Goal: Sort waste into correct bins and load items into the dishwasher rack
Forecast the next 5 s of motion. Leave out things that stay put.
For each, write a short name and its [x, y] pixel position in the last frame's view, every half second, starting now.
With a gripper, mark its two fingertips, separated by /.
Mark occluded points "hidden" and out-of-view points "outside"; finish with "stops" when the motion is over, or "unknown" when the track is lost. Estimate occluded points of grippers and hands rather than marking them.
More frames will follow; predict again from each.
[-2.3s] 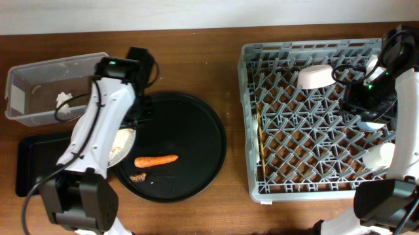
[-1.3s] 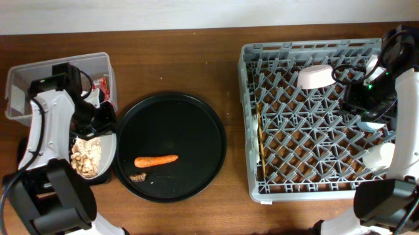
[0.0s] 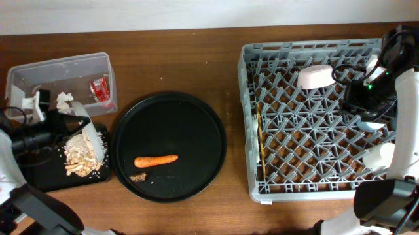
grey plate: [88, 132] [81, 133] [77, 134] [76, 138] [104, 122] [188, 85] [243, 78] [278, 83] [268, 92] [262, 92] [262, 92]
robot's left gripper: [90, 119]/[90, 119] [74, 122]/[74, 122] [67, 126]/[67, 126] [67, 131]/[67, 131] [95, 117]/[95, 117] [201, 94]/[201, 94] [256, 66]/[256, 66] [288, 80]/[288, 80] [248, 91]/[254, 88] [172, 106]/[198, 96] [153, 166]/[175, 141]

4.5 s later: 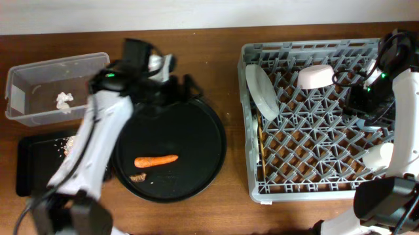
orange carrot: [156, 161] [156, 161] [155, 161] [140, 158] [103, 151] [74, 164] [69, 181] stops
robot's left gripper: [172, 106]/[198, 96] [153, 166]/[175, 141] [145, 167]/[155, 151] [146, 162]/[151, 155] [102, 145]/[107, 138] [65, 168]/[67, 160] [69, 175]/[77, 153] [140, 158]/[162, 148] [129, 183]/[152, 172] [134, 180]/[147, 173] [136, 178]/[144, 174]

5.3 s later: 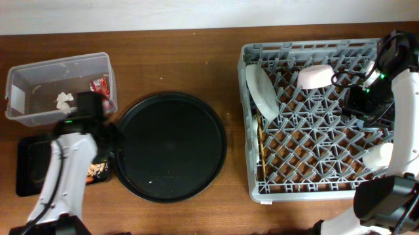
robot's left gripper: [113, 150]/[115, 149] [62, 164]/[62, 162] [65, 178]/[73, 164] [82, 144]/[97, 131] [116, 153]/[145, 148] [98, 160]/[136, 158] [96, 163]/[135, 161] stops
robot's right gripper: [342, 119]/[363, 125] [342, 119]/[363, 125] [342, 119]/[363, 125] [338, 117]/[365, 126] [313, 113]/[336, 117] [310, 152]/[347, 152] [303, 156]/[341, 153] [309, 164]/[351, 154] [296, 139]/[335, 131] [296, 143]/[330, 140] [297, 142]/[332, 141]

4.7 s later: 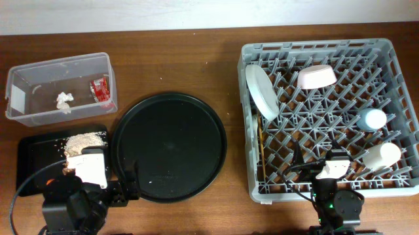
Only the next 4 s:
robot's left gripper: [96, 163]/[136, 161] [96, 163]/[136, 161] [96, 164]/[134, 161] [110, 146]/[145, 147] stops

